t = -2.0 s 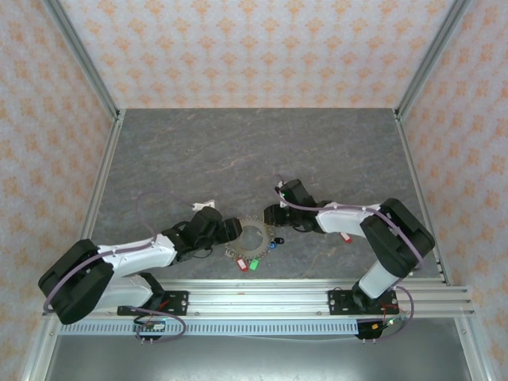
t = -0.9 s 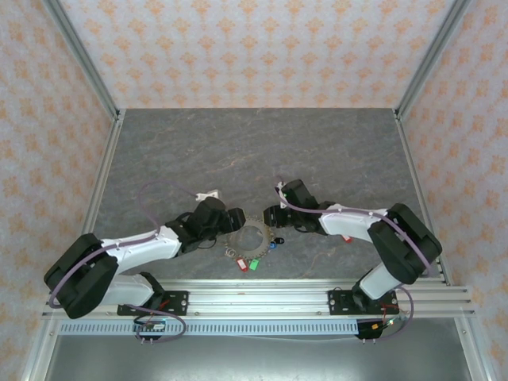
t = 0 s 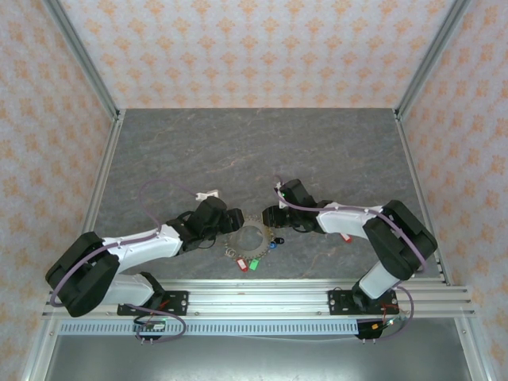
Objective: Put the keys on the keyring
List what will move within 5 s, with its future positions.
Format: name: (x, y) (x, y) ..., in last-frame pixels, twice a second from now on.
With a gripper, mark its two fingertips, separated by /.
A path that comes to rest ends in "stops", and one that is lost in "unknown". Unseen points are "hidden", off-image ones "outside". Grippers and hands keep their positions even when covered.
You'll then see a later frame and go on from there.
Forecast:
metal keyring disc: (251, 237) (251, 237) (251, 237) (251, 237) (251, 236) (251, 226) (250, 207) (247, 189) (245, 184) (243, 182) (247, 184)
key with green tag: (254, 264) (254, 264) (254, 264) (255, 264) (255, 263) (257, 256) (255, 237) (248, 217) (248, 215) (240, 212) (240, 214)
key with blue tag: (272, 245) (272, 245) (272, 245) (273, 246) (272, 246) (269, 242) (263, 230) (252, 214) (252, 214) (244, 213) (244, 214)
key with black tag: (279, 240) (279, 240) (279, 240) (279, 240) (278, 240) (275, 237) (266, 226) (256, 213) (254, 213) (250, 210) (250, 212)
robot's left gripper: (221, 220)/(239, 216) (224, 217)/(239, 214) (222, 217)/(240, 213) (225, 230)/(238, 228) (231, 231)/(239, 230) (223, 218)/(238, 216) (224, 217)/(240, 211) (235, 207)/(245, 201) (239, 194)/(242, 192) (236, 188)/(238, 187) (241, 188)/(242, 189)
robot's right gripper: (265, 218)/(272, 217) (268, 214)/(276, 213) (267, 217)/(275, 217) (263, 226)/(270, 225) (264, 226)/(267, 226) (265, 216)/(265, 216) (269, 190)/(269, 190) (268, 186)/(268, 186) (267, 186)/(267, 186) (279, 189)/(283, 188) (264, 217)/(267, 212)

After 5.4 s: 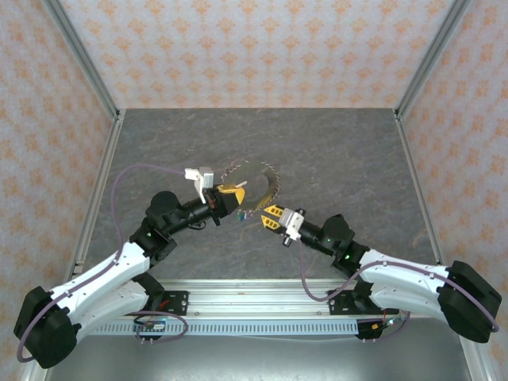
metal keyring disc: (251, 187) (249, 184) (248, 184) (248, 184) (247, 184) (247, 182) (248, 184) (259, 194) (260, 205) (252, 213) (247, 220)
key with green tag: (240, 216) (237, 217) (237, 216) (237, 216) (237, 216) (237, 215) (238, 218) (240, 221) (239, 229) (229, 236) (223, 240)
key with blue tag: (244, 216) (244, 216) (245, 216) (245, 216) (243, 216) (243, 216) (244, 216) (243, 223) (242, 233) (234, 240) (228, 245)
key with black tag: (249, 214) (249, 214) (251, 215) (252, 215) (251, 215) (253, 218) (252, 220) (251, 228) (250, 237) (241, 243) (235, 249)
robot's left gripper: (242, 188)/(244, 190) (239, 187)/(241, 188) (239, 187)/(241, 188) (239, 187)/(241, 188) (239, 187)/(241, 188) (239, 186)/(240, 187) (239, 186)/(240, 188) (249, 194)/(250, 195) (250, 202)/(251, 204) (240, 211)/(242, 214) (240, 217)/(241, 219)
robot's right gripper: (263, 215)/(265, 210) (260, 217)/(262, 213) (260, 213)/(262, 209) (258, 210)/(259, 208) (253, 211)/(254, 209) (255, 207)/(258, 203) (266, 209)/(270, 204) (283, 210)/(288, 205) (275, 225)/(277, 220) (279, 220)/(282, 214) (271, 205)/(283, 191)

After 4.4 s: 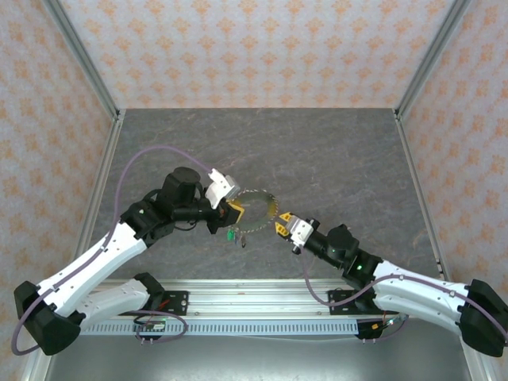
metal keyring disc: (253, 210) (249, 219) (240, 221) (241, 229) (243, 220) (245, 212) (242, 211) (240, 210) (238, 214) (240, 212) (242, 221)
key with red tag: hidden hidden hidden hidden hidden (220, 202) (216, 203) (212, 204) (210, 208) (219, 201) (227, 206)
key with green tag: (230, 235) (225, 239) (217, 244) (217, 247) hidden hidden hidden hidden hidden hidden hidden
key with blue tag: (236, 239) (230, 244) (221, 247) (224, 252) hidden hidden hidden hidden (214, 239) (217, 236) (220, 241)
key with black tag: (243, 241) (237, 248) (229, 252) (231, 255) (232, 246) (233, 237) (226, 236) (219, 236) (219, 238) (221, 236) (223, 243)
robot's left gripper: (242, 208)/(243, 211) (240, 216)/(241, 219) (234, 220)/(235, 222) (235, 224)/(236, 226) (234, 215)/(237, 220) (233, 209)/(241, 218) (233, 210)/(234, 211) (228, 211)/(229, 212) (226, 214)/(227, 216) (229, 211)/(230, 212) (233, 219)/(234, 221)
robot's right gripper: (277, 222)/(280, 216) (277, 205)/(289, 193) (257, 210)/(265, 196) (253, 229)/(256, 217) (253, 224)/(253, 222) (256, 216)/(256, 215) (256, 208)/(260, 202) (259, 228)/(262, 217) (258, 228)/(261, 219) (264, 224)/(268, 216) (267, 223)/(269, 217)

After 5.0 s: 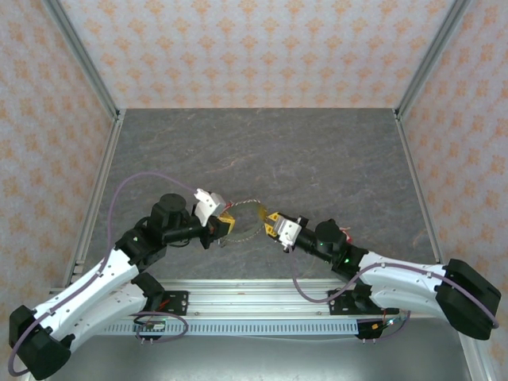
metal keyring disc: (242, 221) (242, 222) (241, 221) (241, 220) (241, 219) (240, 218) (238, 210) (236, 195) (236, 205) (234, 230) (240, 234)
key with red tag: (227, 206) (225, 209) (225, 207) (225, 206) (224, 205) (223, 204) (219, 199) (213, 189) (211, 197) (208, 216) hidden
key with green tag: hidden hidden hidden hidden hidden hidden hidden hidden (217, 233) (212, 248) (218, 252)
key with blue tag: (220, 241) (220, 243) (219, 242) (219, 241) (219, 241) (219, 240) (218, 235) (221, 224) (222, 234) (219, 253) (225, 259)
key with black tag: (223, 243) (223, 244) (222, 244) (222, 244) (222, 243) (222, 242) (220, 237) (223, 226) (224, 235) (228, 255) (235, 259)
robot's left gripper: (233, 219)/(234, 221) (232, 221)/(233, 222) (231, 219)/(232, 221) (231, 219)/(232, 220) (231, 218)/(232, 219) (230, 217)/(231, 218) (228, 214)/(230, 216) (227, 197)/(228, 198) (225, 205)/(227, 205) (215, 225)/(221, 225) (207, 220)/(218, 220)
robot's right gripper: (267, 223)/(269, 217) (265, 228)/(267, 224) (263, 239)/(264, 234) (257, 235)/(258, 231) (257, 235)/(259, 229) (255, 232)/(257, 227) (258, 224)/(258, 224) (256, 206)/(256, 206) (256, 214)/(256, 214) (258, 242)/(258, 242) (255, 234)/(255, 234)

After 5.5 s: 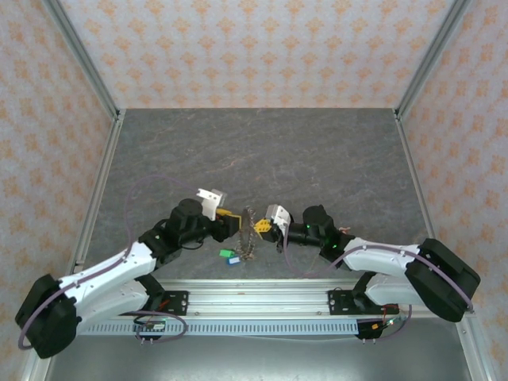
key with green tag: (226, 253) (220, 254) stops
robot's left gripper: (231, 214)/(240, 218) (248, 218)/(253, 224) (239, 214)/(245, 220) (237, 212)/(244, 219) (236, 212)/(243, 218) (235, 212)/(242, 219) (235, 213)/(242, 219) (234, 214)/(242, 221) (236, 212)/(244, 219) (237, 212)/(245, 219) (231, 214)/(239, 221)

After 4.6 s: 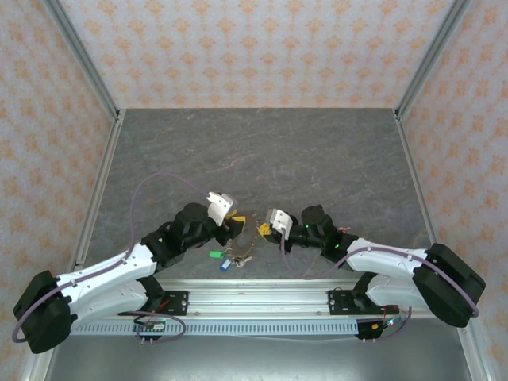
key with blue tag: (226, 264) (226, 261) (226, 261) (225, 262) (225, 264) (225, 265) (225, 265) (227, 267) (230, 268) (234, 267) (237, 266)
key with red tag: (345, 236) (345, 236) (345, 236) (345, 236) hidden hidden hidden hidden hidden hidden (332, 227)
robot's left gripper: (236, 211)/(244, 218) (232, 217)/(240, 224) (238, 228)/(243, 238) (246, 232)/(250, 242) (251, 233)/(253, 239) (251, 232)/(252, 238) (251, 234)/(251, 238) (250, 233)/(250, 233) (244, 229)/(244, 229) (241, 227)/(241, 227) (236, 226)/(236, 226)
robot's right gripper: (260, 229)/(260, 229) (263, 231)/(263, 231) (260, 235)/(260, 235) (256, 236)/(256, 236) (256, 235)/(256, 235) (255, 235)/(255, 235) (255, 236)/(255, 236) (256, 234)/(256, 230) (299, 192)/(307, 189) (348, 207)/(355, 213) (343, 222)/(346, 225)

